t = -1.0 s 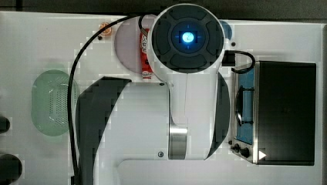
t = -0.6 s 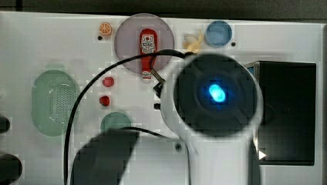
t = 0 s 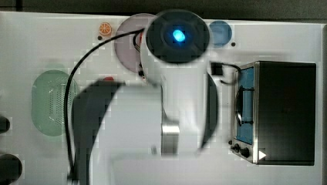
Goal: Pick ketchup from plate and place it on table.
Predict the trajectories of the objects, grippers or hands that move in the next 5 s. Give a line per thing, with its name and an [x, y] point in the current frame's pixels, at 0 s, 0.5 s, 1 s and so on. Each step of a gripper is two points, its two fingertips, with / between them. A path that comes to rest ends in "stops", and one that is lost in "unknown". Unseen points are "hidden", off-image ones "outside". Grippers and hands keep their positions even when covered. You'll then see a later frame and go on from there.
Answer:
red ketchup bottle: [148, 54] hidden hidden hidden [147, 53] [146, 50] [145, 48] hidden hidden [192, 78] [187, 102]
gripper: [179, 101]/[154, 78] [164, 87]/[141, 77] [166, 69]/[144, 65] [164, 59]/[143, 58] [159, 58]/[139, 57] [154, 54]/[140, 53] [157, 54]/[142, 53] [167, 46]/[149, 41] [188, 56]/[167, 49] [200, 95]/[182, 87] [194, 113]/[179, 104]

